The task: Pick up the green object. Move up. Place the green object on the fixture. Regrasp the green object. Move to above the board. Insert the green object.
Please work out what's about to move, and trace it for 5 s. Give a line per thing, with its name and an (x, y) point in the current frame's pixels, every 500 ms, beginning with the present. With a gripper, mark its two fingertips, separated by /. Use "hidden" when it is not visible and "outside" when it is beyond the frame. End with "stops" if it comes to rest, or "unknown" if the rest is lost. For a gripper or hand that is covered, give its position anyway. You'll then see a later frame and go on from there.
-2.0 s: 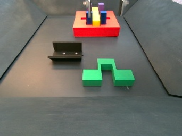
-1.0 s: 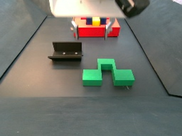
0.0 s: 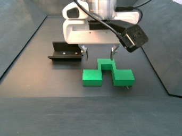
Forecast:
gripper: (86, 58)/(109, 58) (89, 59)/(112, 60) (90, 61)/(113, 62) (92, 61)/(114, 61) (97, 62)/(119, 62) (98, 67)/(120, 67) (98, 66)/(120, 67) (98, 65)/(120, 67) (98, 65)/(120, 67) (104, 65)/(114, 66) (103, 64)/(113, 65)

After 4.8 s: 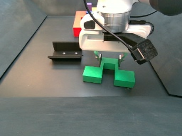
green arch-shaped block: (109, 73) (107, 73) (107, 71) (109, 65) (104, 57) (94, 47) (85, 38) (74, 32) (66, 29) (66, 32) (67, 35)
gripper: (103, 64)/(113, 65) (102, 63)/(111, 64) (102, 62)/(111, 63) (103, 52)/(113, 53) (104, 55)/(114, 56) (91, 42)/(102, 43) (79, 28)/(90, 28) (71, 19)/(82, 20) (63, 17)/(73, 19) (60, 17)/(71, 17) (61, 25)/(70, 25)

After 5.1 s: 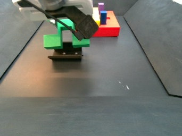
green arch-shaped block: (67, 36) (68, 40) (70, 45) (68, 45) (67, 47) stops
gripper: (61, 26)/(70, 25) (63, 31)/(72, 30) (65, 35)/(74, 34) (63, 35)/(72, 35) (58, 35)/(78, 35) (56, 25)/(78, 26) (55, 21)/(77, 22) (53, 24)/(76, 25) (51, 28)/(75, 28) (51, 30)/(75, 30) (49, 28)/(73, 28)

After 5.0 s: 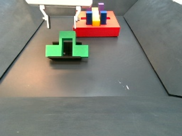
gripper: (49, 28)/(73, 28) (51, 28)/(73, 29) (55, 27)/(78, 27) (58, 29)/(80, 29) (61, 31)/(81, 32) (59, 30)/(80, 32) (57, 29)/(78, 30) (55, 30)/(76, 30) (56, 32)/(77, 31) (58, 36)/(78, 35) (58, 37)/(78, 37)

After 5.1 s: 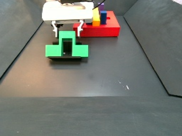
green arch-shaped block: (67, 47) (67, 47) (68, 46) (68, 45) (68, 42) (67, 39) (64, 15) hidden hidden hidden hidden
gripper: (57, 38)/(77, 37) (58, 39)/(77, 39) (62, 40)/(74, 39) (64, 39)/(72, 39) (65, 39)/(74, 39) (66, 39)/(75, 38) (59, 9)/(70, 8) outside outside outside outside

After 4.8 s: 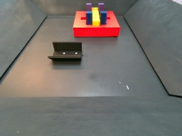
green arch-shaped block: hidden hidden hidden hidden (95, 1) (96, 3) (97, 5) (96, 6) (96, 8) (96, 9) (96, 10)
gripper: outside outside outside outside outside outside outside outside (91, 0)/(98, 0) (92, 2)/(99, 2) (92, 2)/(99, 2)

